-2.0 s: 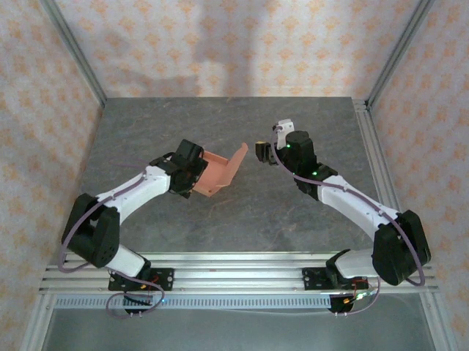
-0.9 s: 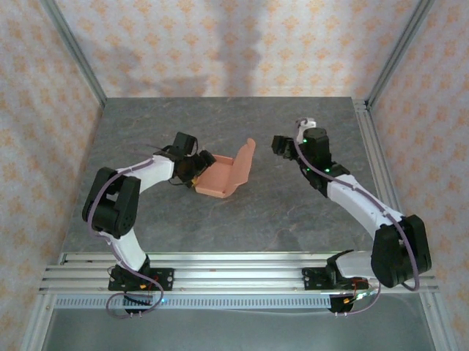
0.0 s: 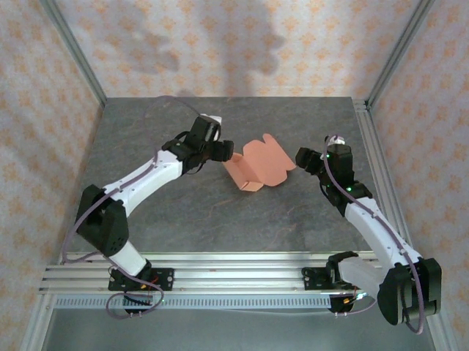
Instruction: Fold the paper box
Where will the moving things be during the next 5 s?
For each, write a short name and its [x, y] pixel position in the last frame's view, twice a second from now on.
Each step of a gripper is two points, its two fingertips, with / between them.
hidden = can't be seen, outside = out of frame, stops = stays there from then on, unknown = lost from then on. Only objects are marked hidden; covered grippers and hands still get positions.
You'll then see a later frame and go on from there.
pink paper box: [259, 163] [264, 163] [267, 164] [263, 165] [256, 168] [251, 169] [248, 169] [243, 168] [235, 167] stops
robot's left gripper: [207, 144]/[228, 147] [224, 137]/[235, 147] [235, 123]/[245, 133] [239, 135]/[248, 142] [226, 152]/[235, 157] [220, 163]/[229, 167] [219, 173]/[228, 176] [214, 177]/[225, 178] [209, 174]/[217, 174] [209, 183]/[215, 182] [214, 183]/[214, 183]
robot's right gripper: [302, 151]/[318, 157] [301, 152]/[317, 157] [300, 152]/[317, 158] [300, 153]/[316, 158] [295, 160]/[311, 165] [279, 172]/[292, 178] [273, 171]/[279, 176] [268, 160]/[269, 160] [258, 156]/[258, 156] [256, 154]/[256, 154] [262, 148]/[273, 146]

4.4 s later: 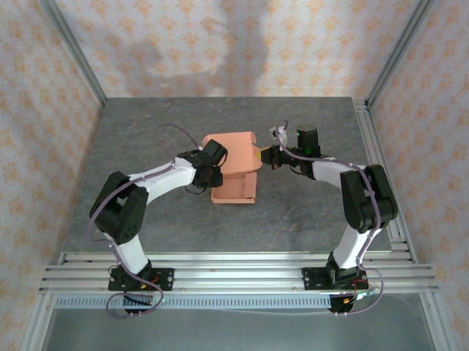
pink paper box: [234, 166] [232, 165] [231, 165] [229, 164] [229, 164] [229, 165] [229, 164] [229, 161] [229, 158] [226, 152] [227, 158]
robot's left gripper: [209, 181]/[216, 180] [215, 183]/[215, 183] [212, 183]/[212, 183] [212, 183]/[212, 183] [212, 183]/[212, 183] [211, 184]/[211, 184] [210, 184]/[210, 184] [205, 182]/[210, 181] [164, 182]/[179, 173] [183, 186]/[193, 178] [217, 170]/[226, 166]
robot's right gripper: [256, 154]/[257, 154] [257, 152]/[265, 149] [278, 154]/[291, 155] [256, 176]/[266, 175] [250, 179]/[256, 178] [248, 179]/[251, 179] [250, 177]/[251, 177] [250, 177]/[250, 177] [256, 168]/[256, 168] [244, 160]/[244, 160] [240, 160]/[240, 160]

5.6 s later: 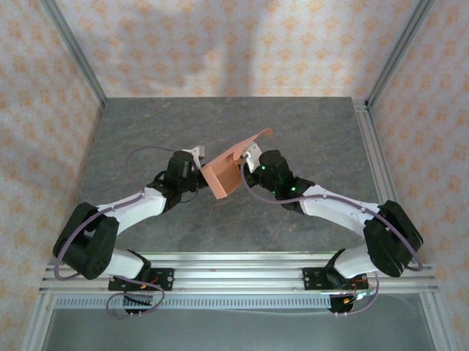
pink paper box: [229, 166] [228, 164] [227, 169] [234, 179] [237, 182] [236, 177] [235, 173] [233, 170] stops
robot's left gripper: [218, 172]/[227, 169] [218, 172]/[226, 167] [212, 169]/[221, 164] [206, 182]/[216, 176] [190, 179]/[201, 171] [177, 178]/[188, 170] [162, 180]/[173, 171] [162, 182]/[175, 173] [172, 174]/[186, 170] [179, 154]/[194, 155] [180, 161]/[195, 163]
robot's right gripper: [240, 162]/[240, 162] [238, 161]/[238, 161] [239, 163]/[240, 162] [250, 169]/[251, 169] [261, 178]/[261, 178] [260, 180]/[261, 180] [258, 179]/[258, 179] [252, 183]/[260, 179] [252, 172]/[268, 166] [257, 153]/[267, 141] [254, 147]/[256, 138]

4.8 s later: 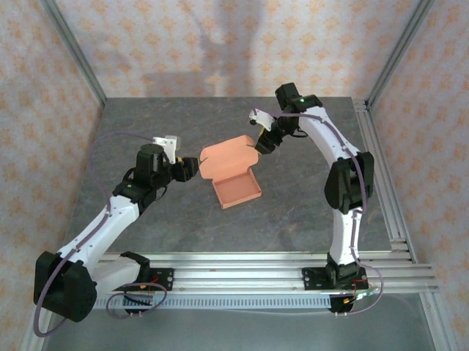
robot's left gripper: [181, 158]/[196, 160] [180, 163]/[195, 164] [180, 165]/[195, 166] [180, 165]/[195, 167] [180, 165]/[195, 167] [180, 166]/[195, 167] [180, 167]/[195, 168] [182, 169]/[197, 170] [197, 154]/[209, 157] [204, 159]/[210, 161] [204, 163]/[209, 165]
robot's right gripper: [256, 149]/[261, 138] [250, 153]/[251, 147] [249, 154]/[250, 149] [248, 152]/[249, 144] [248, 150]/[250, 141] [248, 152]/[249, 148] [247, 151]/[247, 150] [246, 152]/[246, 152] [250, 150]/[250, 149] stops

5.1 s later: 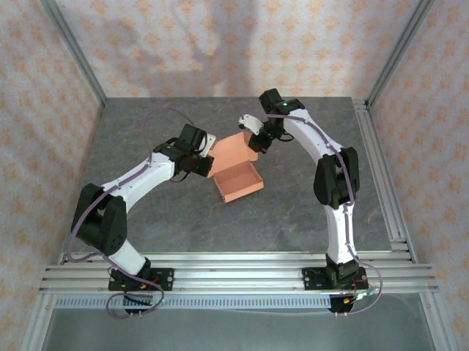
pink paper box: [235, 166] [236, 162] [242, 158] [244, 158] [243, 161] [243, 163] [245, 165] [244, 168] [241, 171] [239, 174] [238, 174]
robot's left gripper: [206, 164]/[208, 165] [208, 161]/[208, 161] [218, 153]/[218, 153] [223, 151]/[223, 151] [224, 149]/[224, 149] [225, 154]/[225, 154] [227, 156]/[227, 156] [226, 157]/[226, 157] [225, 160]/[225, 160] [222, 164]/[222, 164] [221, 167]/[221, 167]
robot's right gripper: [251, 149]/[251, 148] [251, 146]/[251, 146] [260, 142]/[260, 142] [262, 146]/[263, 146] [262, 153]/[262, 153] [263, 157]/[263, 157] [265, 153]/[265, 153] [265, 159]/[265, 159] [262, 164]/[263, 164] [260, 170]/[260, 170] [257, 171]/[258, 171]

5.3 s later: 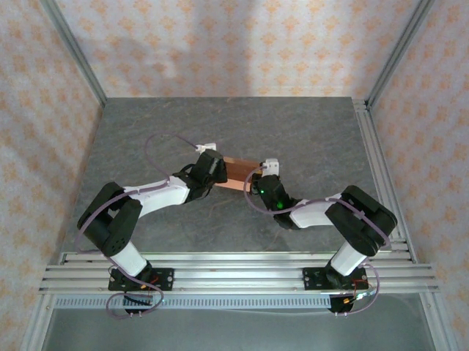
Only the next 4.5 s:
robot's left gripper: [220, 168]/[220, 168] [215, 170]/[215, 170] [215, 171]/[216, 171] [212, 178]/[216, 178] [194, 183]/[216, 185] [194, 168]/[213, 164] [210, 176]/[219, 174] [215, 174]/[217, 174] [218, 171]/[218, 171] [218, 170]/[219, 170]
robot's right gripper: [256, 172]/[258, 171] [245, 175]/[265, 170] [249, 156]/[271, 154] [245, 156]/[267, 157] [245, 166]/[266, 168] [246, 173]/[259, 174] [249, 172]/[257, 173] [247, 173]/[258, 175] [253, 164]/[266, 170] [253, 164]/[265, 172]

